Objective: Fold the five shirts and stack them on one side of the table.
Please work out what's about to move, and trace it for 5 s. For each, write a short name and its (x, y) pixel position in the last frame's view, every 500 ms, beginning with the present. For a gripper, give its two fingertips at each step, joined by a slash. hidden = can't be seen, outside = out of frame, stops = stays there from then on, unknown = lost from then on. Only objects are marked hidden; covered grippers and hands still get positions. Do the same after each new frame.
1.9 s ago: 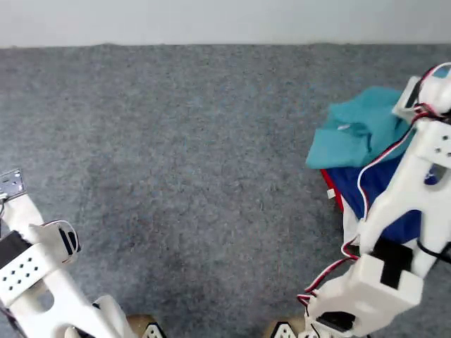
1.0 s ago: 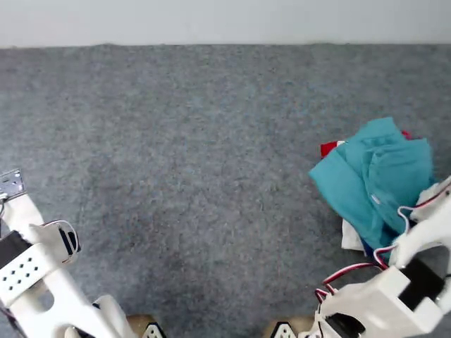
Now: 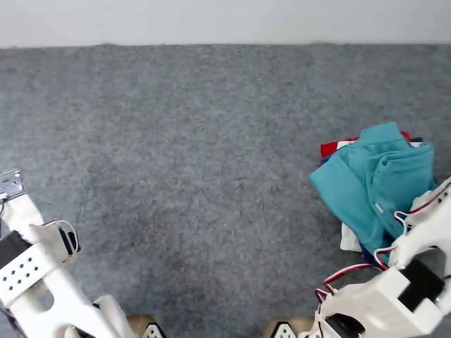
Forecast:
teal shirt: (381, 187) (381, 187) (381, 188) (381, 188) (381, 189) (377, 188) (305, 153) (278, 152) (265, 162) (252, 173) (241, 182)
left gripper: (79, 251)/(66, 259) (79, 251)/(66, 259) (79, 251)/(66, 259) (80, 251)/(67, 260) (80, 251)/(67, 260) (80, 251)/(67, 260) (80, 251)/(67, 260) (93, 242)/(78, 250) (119, 229)/(103, 234) (150, 218)/(132, 219) (171, 207)/(150, 206)
right gripper: (433, 201)/(440, 204) (430, 199)/(444, 208) (405, 192)/(423, 200) (373, 184)/(396, 189) (360, 180)/(376, 183) (365, 169)/(373, 172) (317, 109)/(324, 110) (285, 101)/(292, 100) (275, 112)/(286, 110) (281, 125)/(299, 122) (278, 140)/(303, 135)

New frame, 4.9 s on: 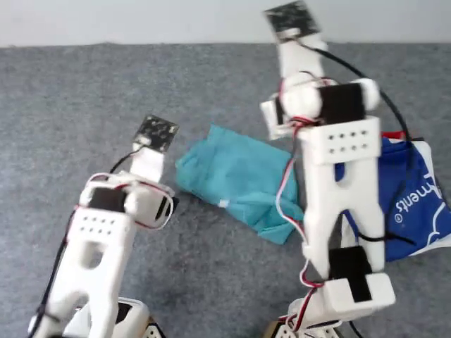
teal shirt: (241, 182) (241, 182) (241, 182) (241, 182) (241, 182) (240, 180) (225, 170) (202, 144) (240, 158) (261, 175) (261, 175)
left gripper: (175, 208)/(155, 207) (154, 201)/(131, 201) (133, 193)/(107, 194) (117, 188)/(89, 191) (117, 189)/(90, 192) (117, 189)/(90, 192) (147, 197)/(119, 195) (175, 201)/(149, 195) (159, 182)/(154, 180) (192, 239)/(180, 222) (204, 234)/(192, 220)
right gripper: (285, 135)/(310, 131) (249, 158)/(272, 151) (213, 180)/(235, 170) (189, 194)/(209, 182) (203, 190)/(214, 182) (221, 168)/(227, 164) (210, 110)/(218, 106) (165, 61)/(178, 52) (271, 83)/(280, 80) (316, 113)/(323, 113) (315, 113)/(322, 113)

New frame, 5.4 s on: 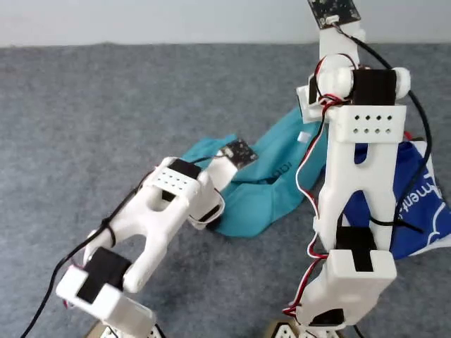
teal shirt: (261, 175) (261, 175) (256, 173) (229, 163) (194, 142) (201, 134) (166, 149) (169, 106) (173, 63) (165, 89) (161, 124)
left gripper: (214, 230)/(201, 218) (212, 220)/(207, 215) (192, 200)/(187, 196) (145, 142)/(140, 138) (81, 75)/(70, 62) (8, 56)/(0, 44) (10, 51)/(0, 39) outside outside outside (35, 67)/(27, 59)
right gripper: (314, 113)/(321, 113) (314, 113)/(321, 113) (315, 113)/(322, 113) (295, 114)/(303, 113) (306, 71)/(320, 68) (381, 52)/(397, 55) (335, 64)/(350, 65) outside outside outside (317, 81)/(325, 79)

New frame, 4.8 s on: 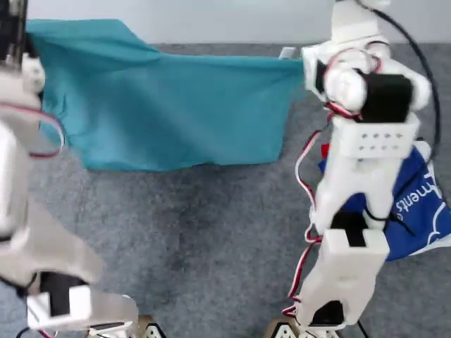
teal shirt: (161, 104) (162, 155) (186, 216) (192, 232) (191, 229) (189, 227) (186, 225) stops
left gripper: (32, 39)/(25, 30) (39, 109)/(31, 102) (74, 186)/(65, 183) (80, 205)/(71, 203) (81, 196)/(72, 194) (81, 192)/(71, 190) (81, 183)/(70, 182) (85, 180)/(70, 179) (92, 188)/(73, 186) (99, 195)/(76, 193) (105, 190)/(80, 189)
right gripper: (314, 63)/(322, 62) (321, 107)/(330, 106) (315, 181)/(322, 180) (308, 202)/(315, 201) (291, 188)/(298, 187) (273, 177)/(281, 175) (270, 166)/(279, 163) (269, 165)/(280, 162) (272, 180)/(287, 175) (276, 195)/(293, 189) (278, 204)/(297, 197)

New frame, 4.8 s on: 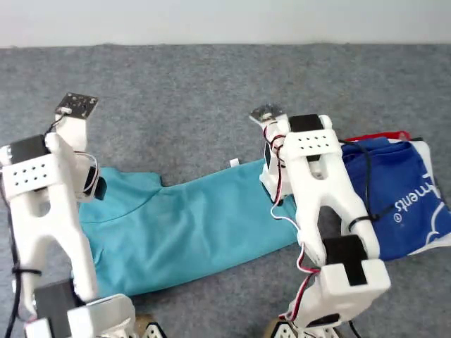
teal shirt: (185, 224) (185, 224) (185, 224) (185, 224) (185, 224) (185, 224) (185, 224) (187, 224) (201, 225) stops
left gripper: (103, 199)/(78, 197) (109, 176)/(85, 176) (112, 169)/(90, 169) (109, 173)/(93, 174) (112, 175)/(98, 175) (99, 184)/(84, 181) (95, 187)/(80, 185) (93, 192)/(79, 190) (92, 189)/(79, 189) (93, 191)/(79, 189) (112, 182)/(93, 180)
right gripper: (278, 204)/(297, 197) (278, 203)/(297, 197) (278, 204)/(297, 198) (278, 204)/(297, 198) (278, 206)/(297, 199) (278, 213)/(297, 205) (274, 217)/(293, 209) (277, 221)/(292, 214) (302, 223)/(314, 220) (300, 225)/(314, 223) (303, 193)/(324, 190)

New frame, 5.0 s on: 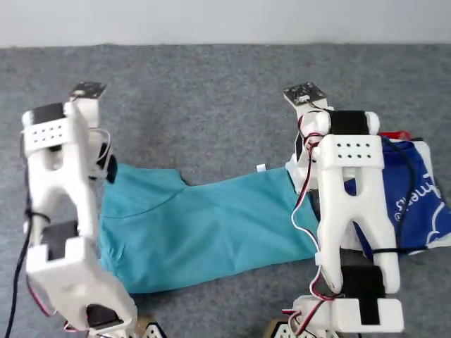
left gripper: (112, 182)/(93, 180) (120, 174)/(104, 171) (125, 180)/(111, 176) (129, 189)/(118, 185) (133, 199)/(125, 194) (130, 201)/(120, 197) (128, 203)/(115, 200) (112, 216)/(97, 212) (88, 220)/(73, 221) (86, 216)/(70, 218) (97, 207)/(82, 206)
right gripper: (303, 193)/(324, 190) (301, 203)/(321, 201) (300, 206)/(320, 203) (300, 206)/(320, 203) (300, 206)/(320, 203) (298, 204)/(318, 202) (295, 203)/(315, 200) (259, 202)/(279, 195) (238, 202)/(255, 192) (239, 197)/(255, 187) (254, 186)/(271, 179)

